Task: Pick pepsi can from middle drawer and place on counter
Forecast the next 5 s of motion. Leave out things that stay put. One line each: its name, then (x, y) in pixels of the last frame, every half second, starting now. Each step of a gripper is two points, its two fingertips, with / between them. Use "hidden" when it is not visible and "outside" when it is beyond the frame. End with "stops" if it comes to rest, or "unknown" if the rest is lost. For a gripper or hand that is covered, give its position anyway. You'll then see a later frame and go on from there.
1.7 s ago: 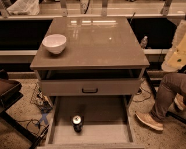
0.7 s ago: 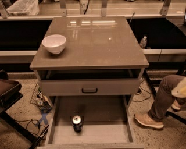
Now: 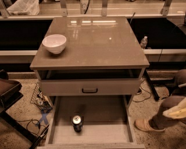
robot gripper: (163, 114)/(178, 86) (144, 125)/(157, 79) (136, 120)/(153, 62) (134, 112)/(155, 49) (132, 117)/(150, 58) (127, 129)/(142, 78) (123, 136)/(136, 89) (120, 140)/(132, 94) (113, 137)/(124, 95) (101, 133)/(112, 96) (94, 132)/(105, 99)

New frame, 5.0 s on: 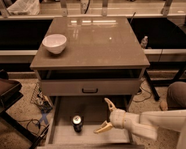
dark blue pepsi can: (77, 124) (77, 124) (77, 124) (77, 124) (77, 124) (77, 124) (77, 124) (78, 121) (80, 115) (82, 104) (82, 82)
robot gripper: (94, 132)/(105, 99) (92, 135)/(103, 103) (85, 136)/(95, 106) (78, 136)/(86, 108) (72, 135)/(78, 112) (73, 129)/(78, 115) (73, 129)/(77, 116) (73, 125)/(77, 112) (75, 118)/(80, 105) (76, 107)/(82, 94) (75, 85)/(83, 71)

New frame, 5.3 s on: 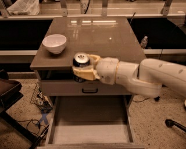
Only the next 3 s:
dark blue pepsi can: (81, 67) (77, 43) (74, 35) (82, 37) (94, 41) stops
robot gripper: (73, 70)/(82, 56) (68, 45)/(79, 31) (65, 37)/(75, 24) (75, 39)/(82, 28) (87, 42)/(94, 33) stops

